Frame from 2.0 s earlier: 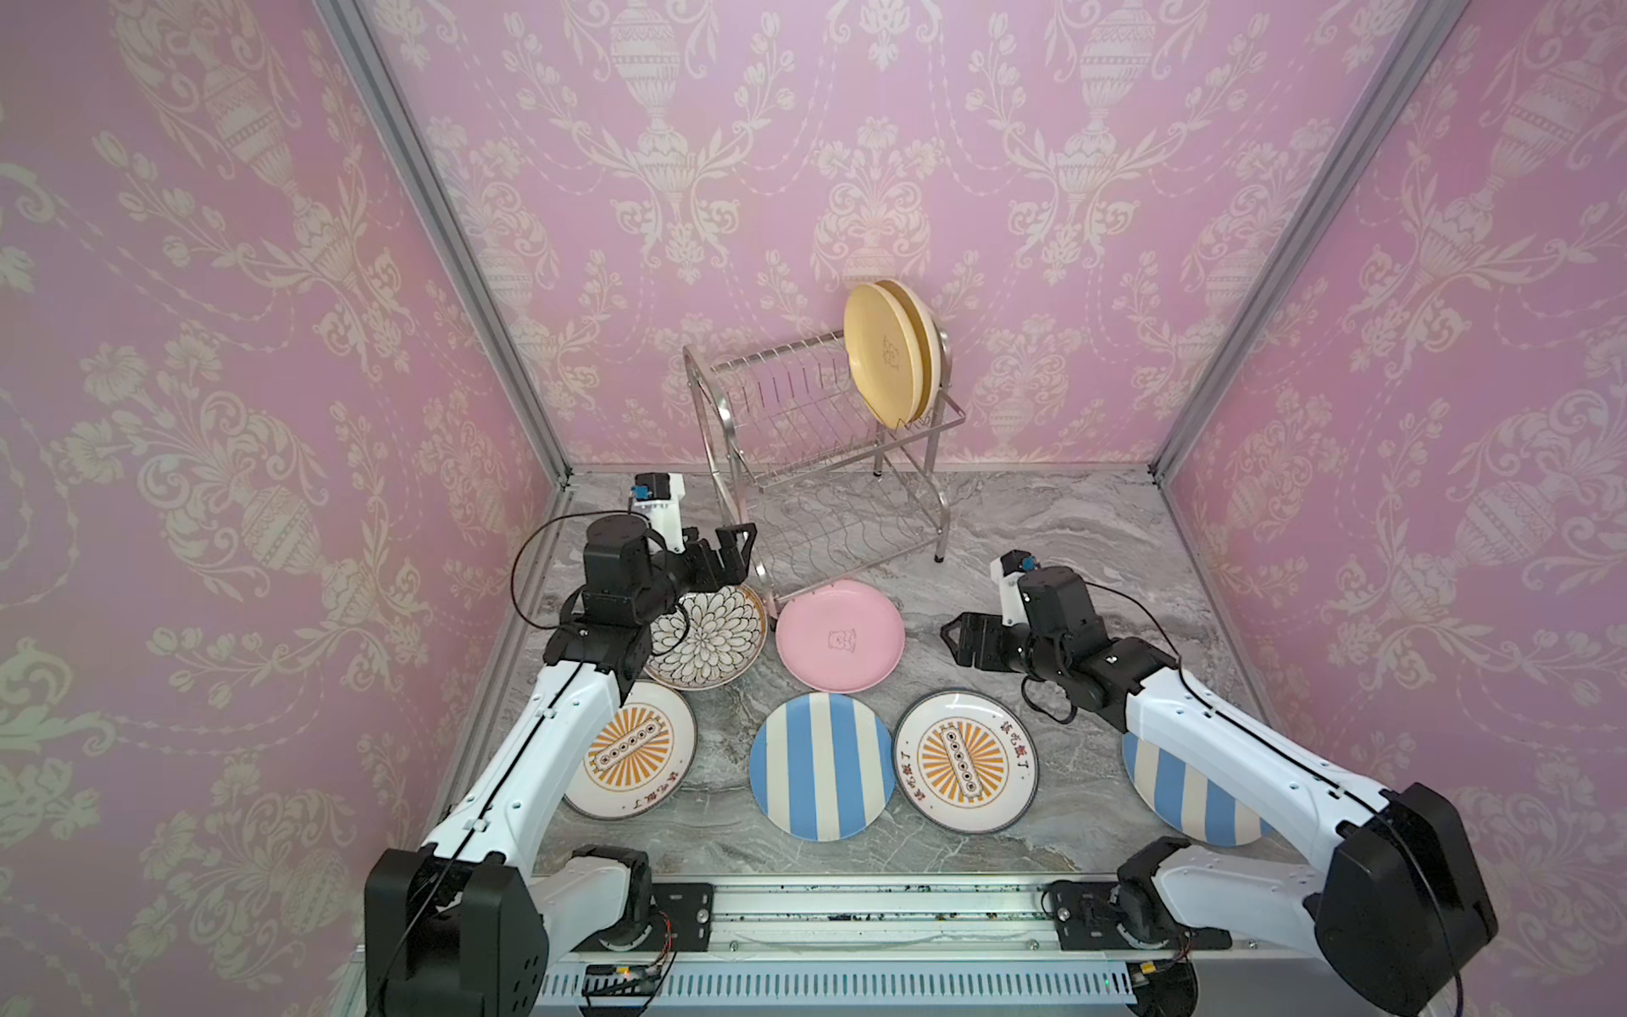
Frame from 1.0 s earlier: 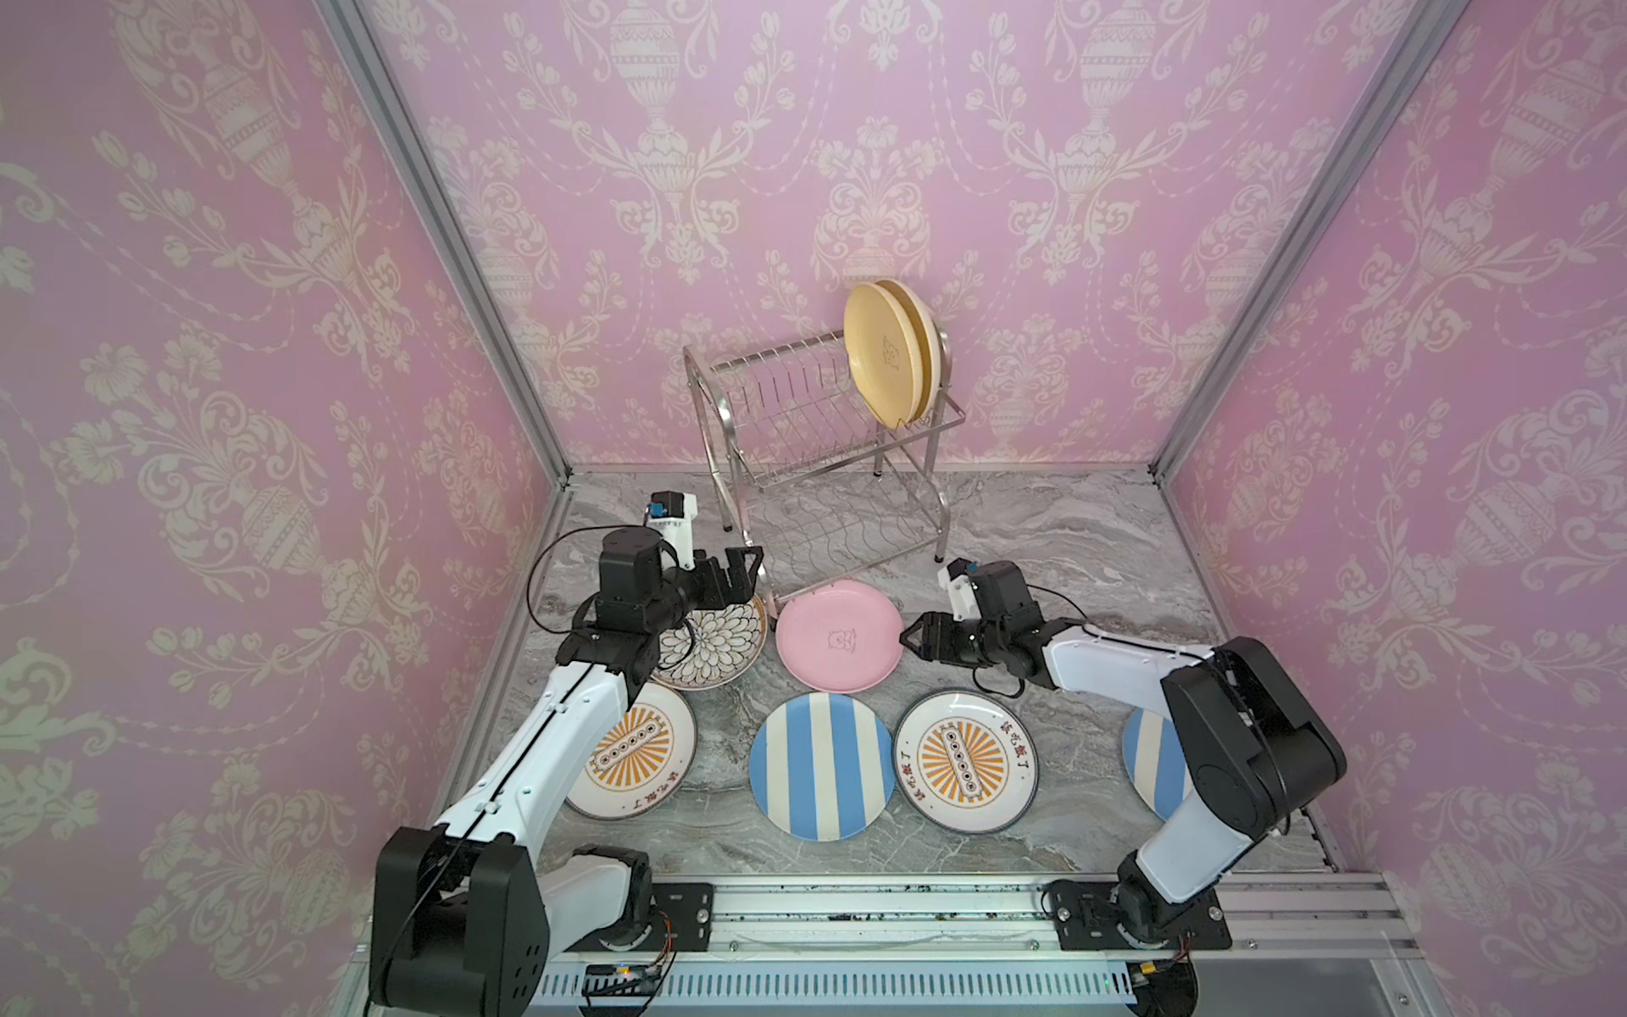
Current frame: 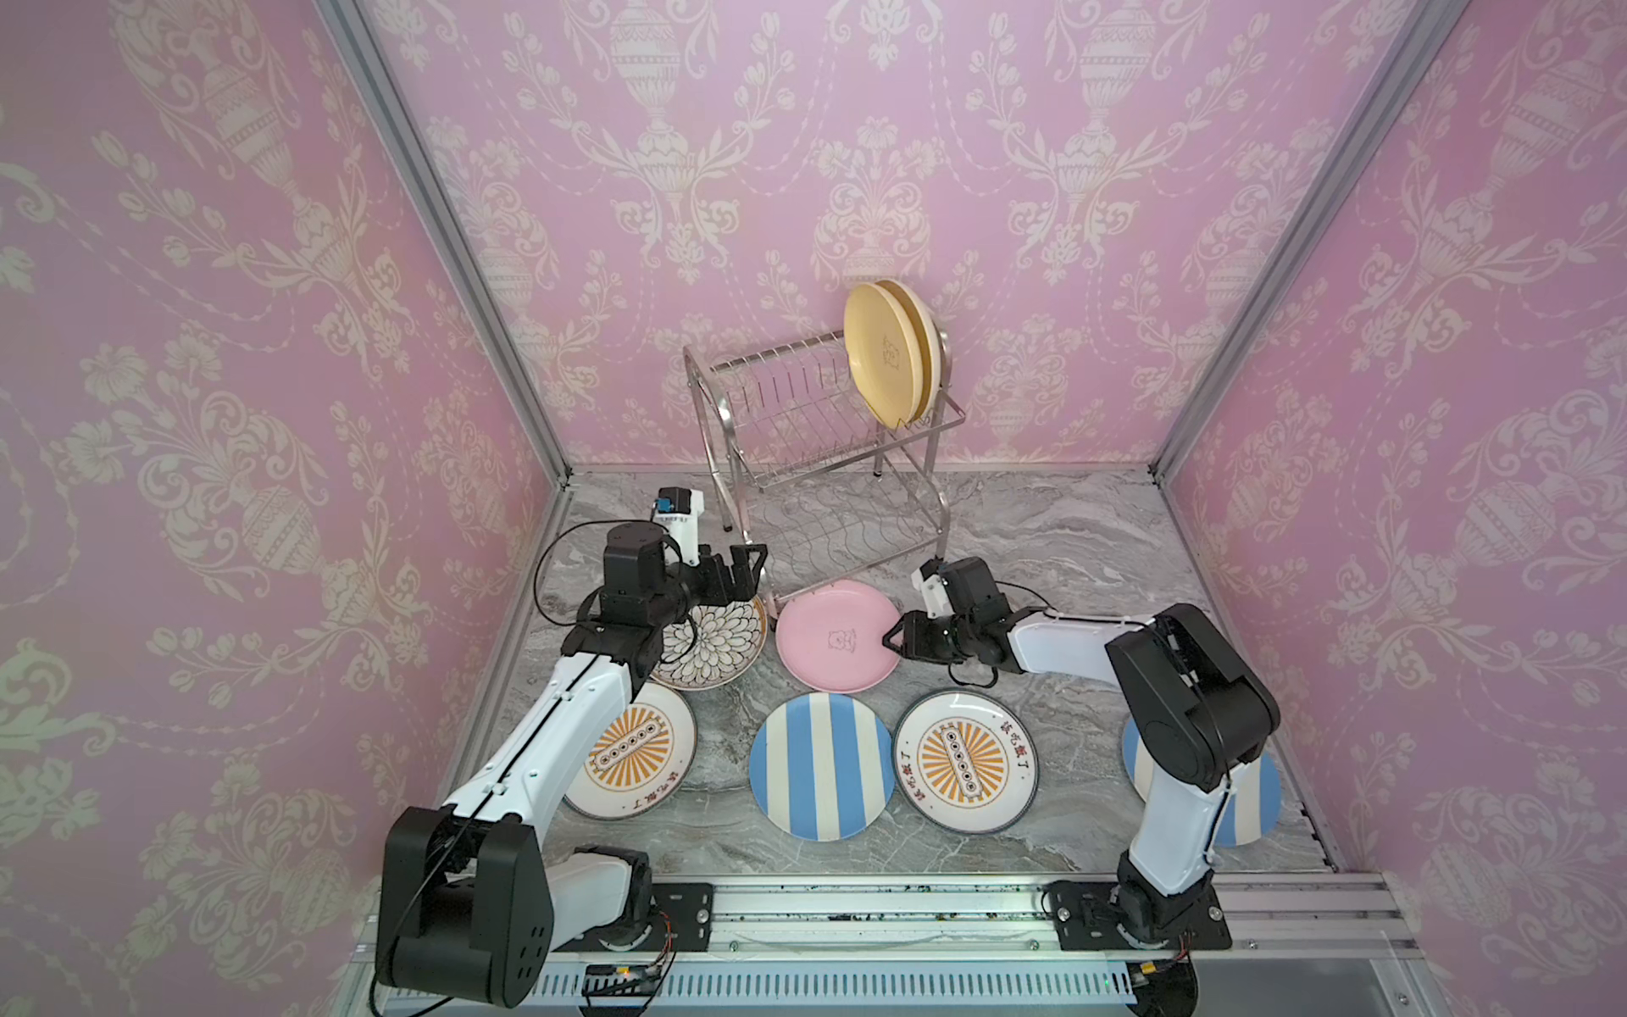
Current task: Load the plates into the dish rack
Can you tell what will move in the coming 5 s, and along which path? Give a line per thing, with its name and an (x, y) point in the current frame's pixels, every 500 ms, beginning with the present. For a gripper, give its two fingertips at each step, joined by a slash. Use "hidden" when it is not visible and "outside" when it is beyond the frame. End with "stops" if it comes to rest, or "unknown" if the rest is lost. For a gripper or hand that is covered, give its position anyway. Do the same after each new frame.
pink plate: (839, 636) (844, 637) (868, 630) (937, 589) (957, 524) (902, 423) (852, 333) (858, 347) stops
robot's right gripper: (884, 641)/(900, 644) (893, 642)/(899, 643) (921, 637)/(923, 637) (986, 618)/(988, 618) (1090, 479)/(1094, 479) (1002, 358)/(1007, 357) (919, 324)/(922, 323) (915, 327)/(918, 326) (903, 347)/(905, 346) stops

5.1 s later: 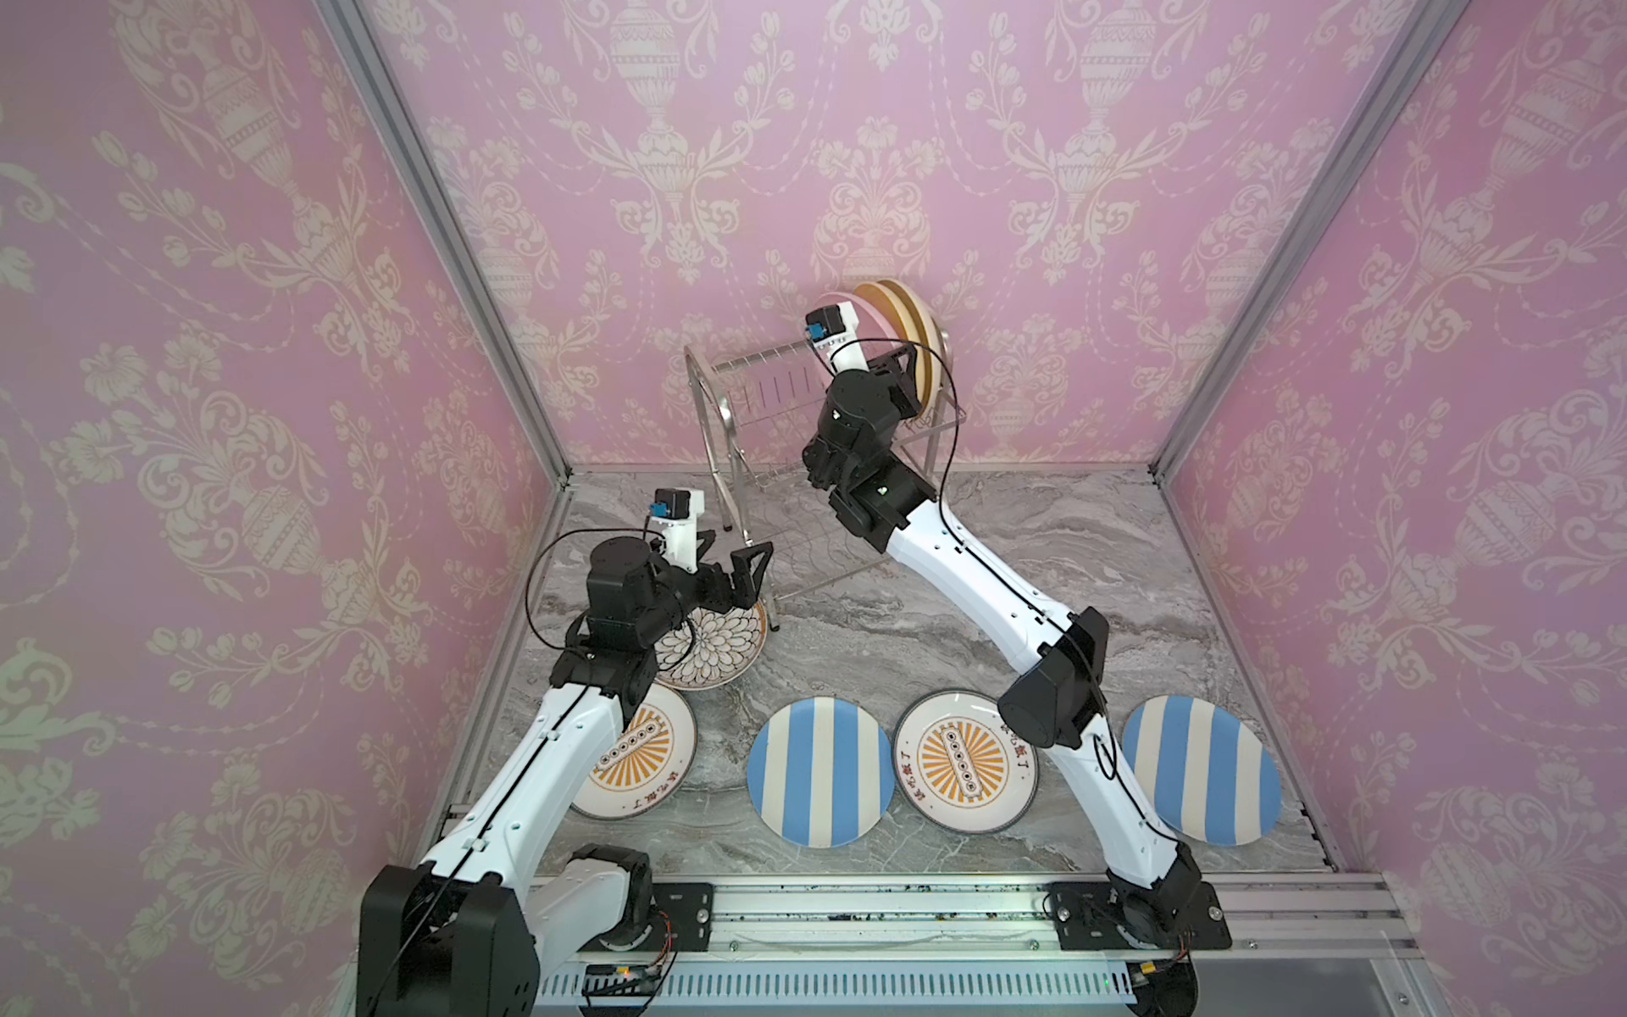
robot's left gripper: (715, 535)/(771, 547) (715, 535)/(771, 547) (715, 537)/(771, 549) (714, 540)/(770, 551) (715, 541)/(771, 552) (713, 536)/(769, 546) (712, 435)/(773, 440) (796, 388)/(859, 389) (795, 356)/(853, 339) (817, 347)/(864, 325) (820, 385)/(865, 362)
robot's right gripper: (904, 351)/(915, 347) (900, 353)/(913, 348) (887, 361)/(914, 352) (937, 377)/(978, 374) (888, 447)/(922, 447) (887, 420)/(923, 420) (910, 446)/(949, 443) (990, 504)/(1031, 502) (1009, 523)/(1051, 522) (1007, 533)/(1047, 531) (1002, 535)/(1043, 533)

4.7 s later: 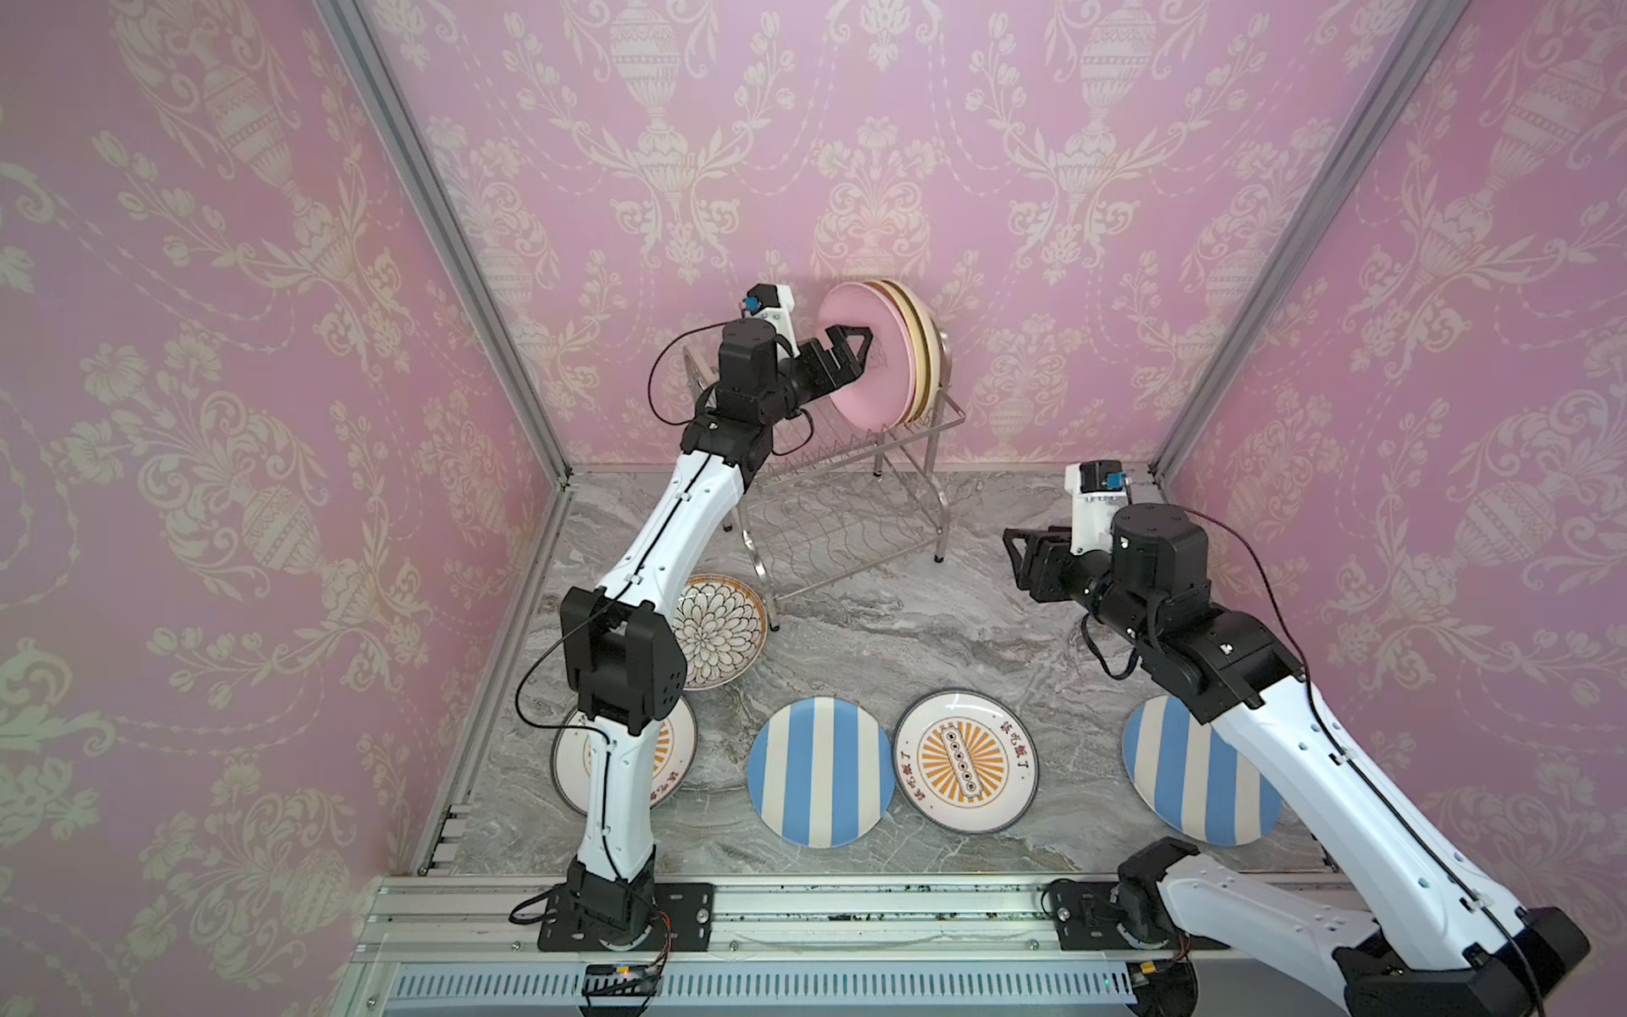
robot's left gripper: (820, 355)/(866, 331) (820, 388)/(864, 365) (837, 371)/(879, 347) (846, 378)/(888, 356) (814, 375)/(867, 359) (709, 399)/(776, 387) (622, 568)/(684, 543) (607, 603)/(661, 571) (623, 595)/(674, 566) (634, 599)/(682, 570) (642, 593)/(689, 565)
robot's right gripper: (1006, 533)/(1047, 531) (999, 536)/(1040, 534) (999, 536)/(1040, 534) (993, 539)/(1033, 537) (953, 517)/(995, 510) (915, 539)/(952, 528) (858, 653)/(888, 643) (772, 674)/(798, 676) (745, 639)/(770, 644) stops

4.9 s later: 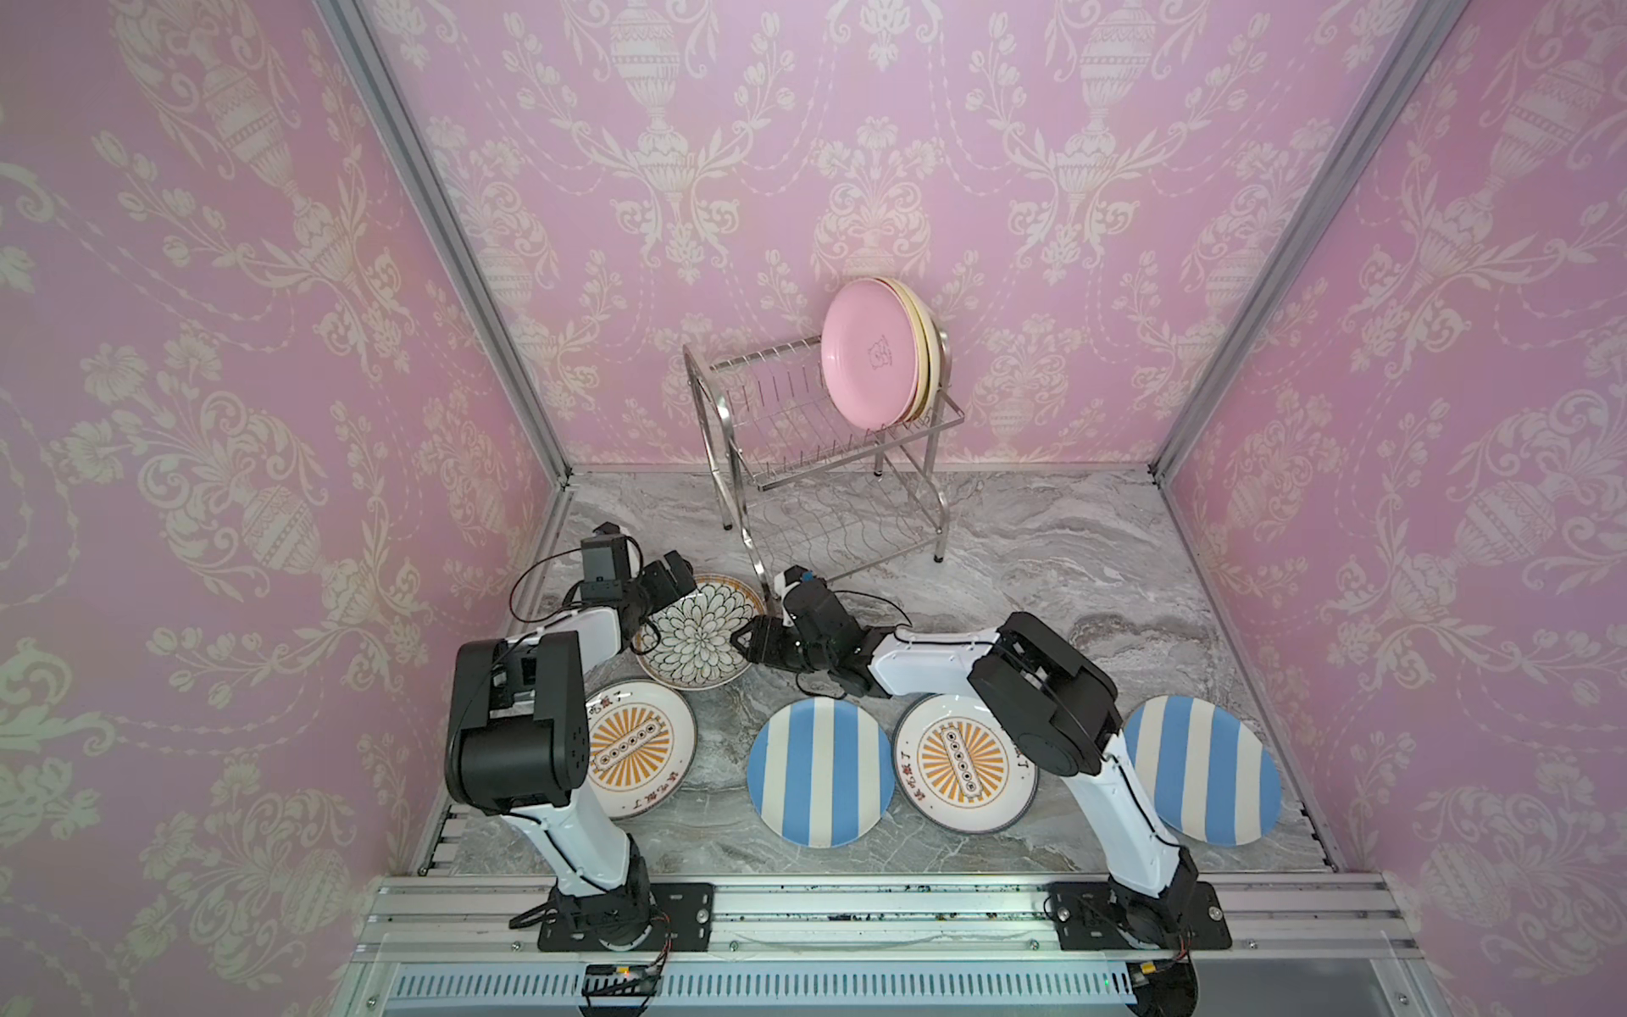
petal-patterned plate with orange rim: (699, 631) (698, 629) (697, 628) (696, 629) (694, 637) (696, 636) (705, 638) (672, 610) (688, 631) (783, 628) (830, 525)
robot's left gripper: (642, 594)/(689, 567) (641, 595)/(688, 568) (621, 597)/(673, 571) (632, 602)/(682, 578) (641, 587)/(689, 562) (629, 549)/(680, 527) (621, 534)/(675, 512) (611, 529)/(668, 509) (592, 518)/(653, 498) (609, 477)/(668, 463) (667, 477)/(723, 474)
robot's right gripper: (732, 637)/(757, 644) (737, 632)/(756, 638) (742, 632)/(757, 636) (750, 633)/(757, 635) (753, 632)/(757, 633) (757, 627)/(759, 628) (762, 616)/(765, 616) (736, 596)/(739, 597) (735, 598)/(739, 597) (829, 584)/(833, 582) (957, 516)/(962, 513)

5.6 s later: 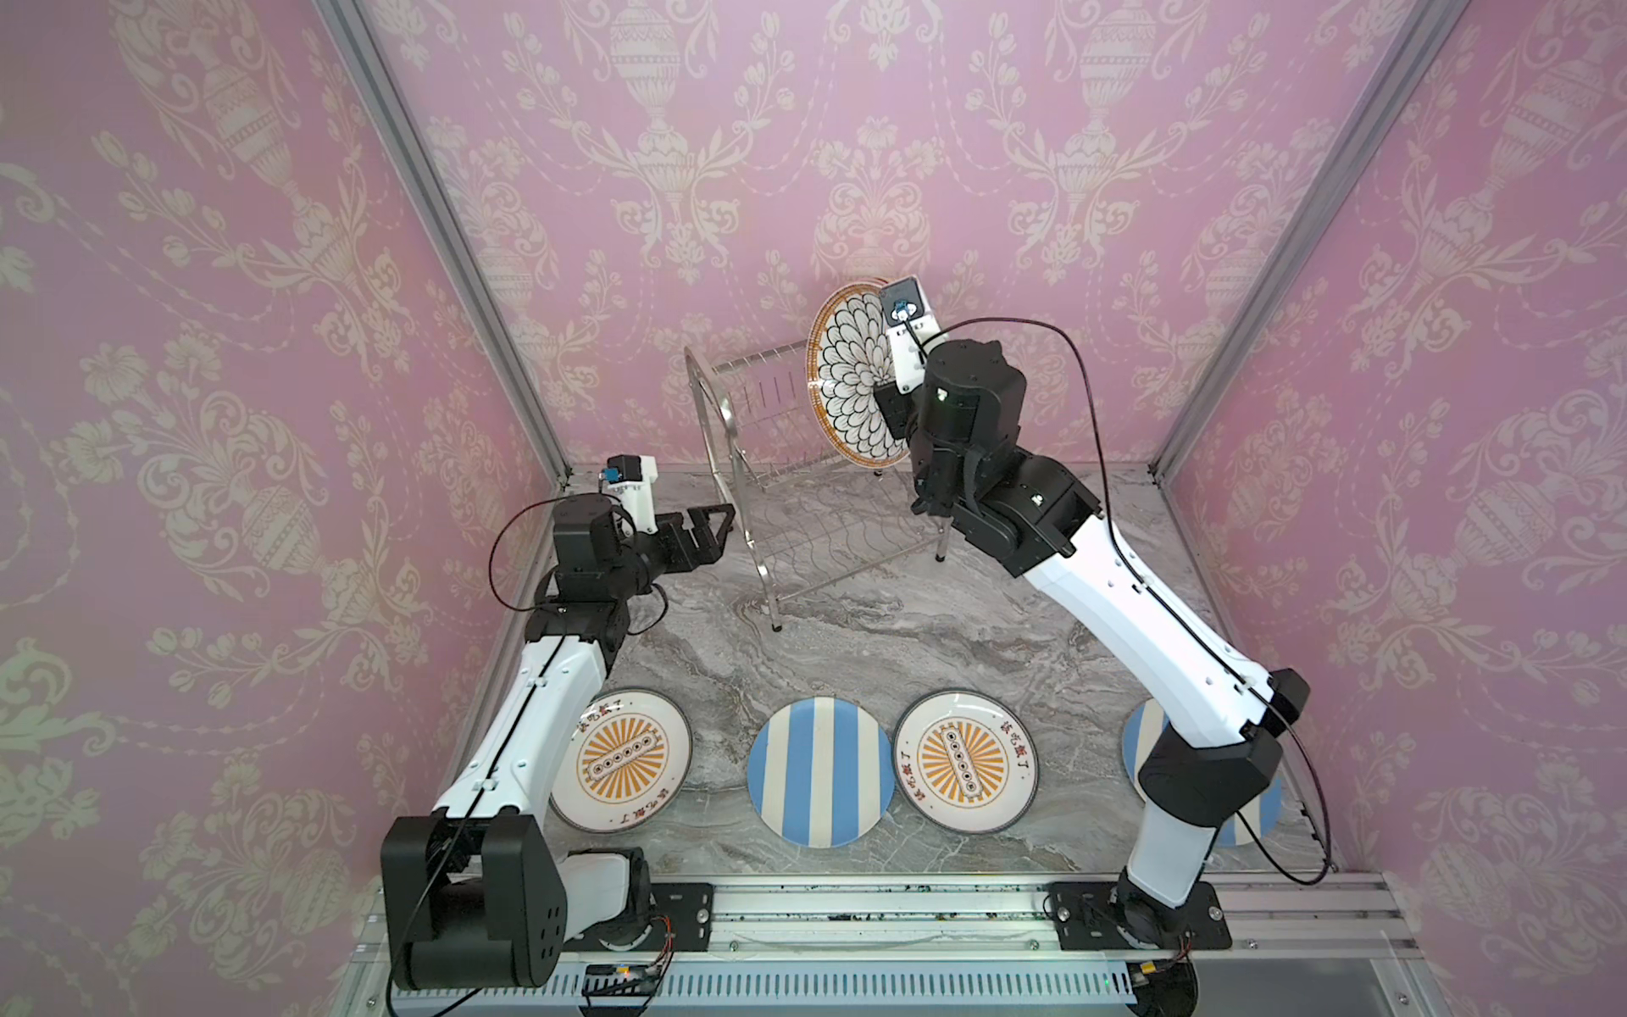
petal-patterned plate with orange rim: (867, 374) (860, 348) (853, 326) (849, 336) (845, 349) (841, 361) stops
robot's left gripper: (681, 517)/(731, 509) (682, 522)/(732, 516) (684, 523)/(734, 517) (685, 525)/(734, 519) (683, 522)/(733, 517) (683, 522)/(733, 517) (683, 523)/(733, 517) (682, 528)/(732, 522) (688, 530)/(741, 525) (739, 562)/(793, 564) (767, 589)/(816, 598)
robot's right gripper: (922, 338)/(927, 337) (863, 317)/(867, 315) (890, 290)/(894, 288) (875, 311)/(879, 309) (870, 318)/(873, 317) (866, 331)/(873, 328) (854, 331)/(887, 318) (860, 331)/(921, 309) (943, 414)/(1020, 391) (1088, 615)/(1160, 629) (1121, 697)/(1183, 740)

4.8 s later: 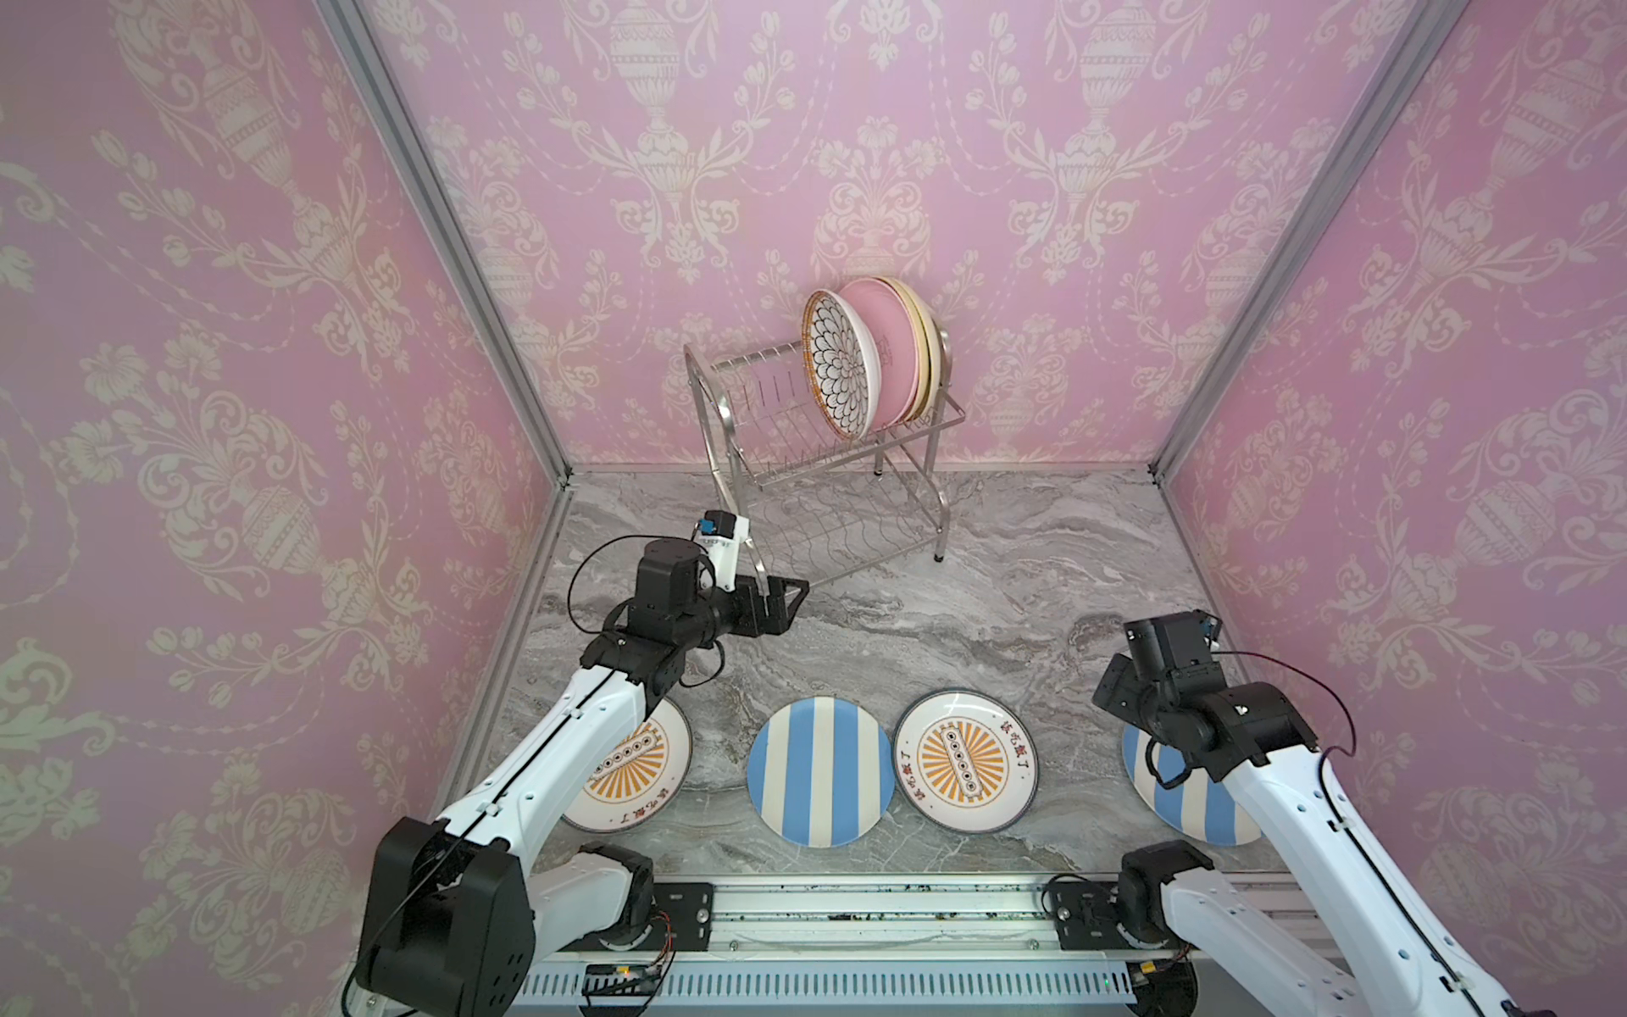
blue and white striped plate: (1200, 770) (1200, 770) (1200, 770) (1198, 772) (1165, 751) (1106, 698) (1087, 681) (1083, 676) (1083, 676) (1083, 676) (1068, 672)
robot's left gripper: (755, 583)/(807, 588) (769, 590)/(818, 601) (766, 590)/(815, 602) (765, 589)/(813, 601) (765, 590)/(813, 602) (764, 592)/(813, 603) (764, 595)/(813, 606) (766, 592)/(814, 603) (799, 616)/(846, 630) (890, 628)/(935, 647) (960, 619)/(1004, 640)
robot's right gripper: (1115, 683)/(1182, 716) (1105, 693)/(1160, 739) (1091, 689)/(1140, 733) (1085, 684)/(1133, 727) (1068, 665)/(1112, 705) (1011, 617)/(1051, 649) (987, 581)/(1028, 607) (1129, 659)/(1171, 698) (1121, 690)/(1155, 728) (1120, 673)/(1152, 710) (1108, 657)/(1133, 688)

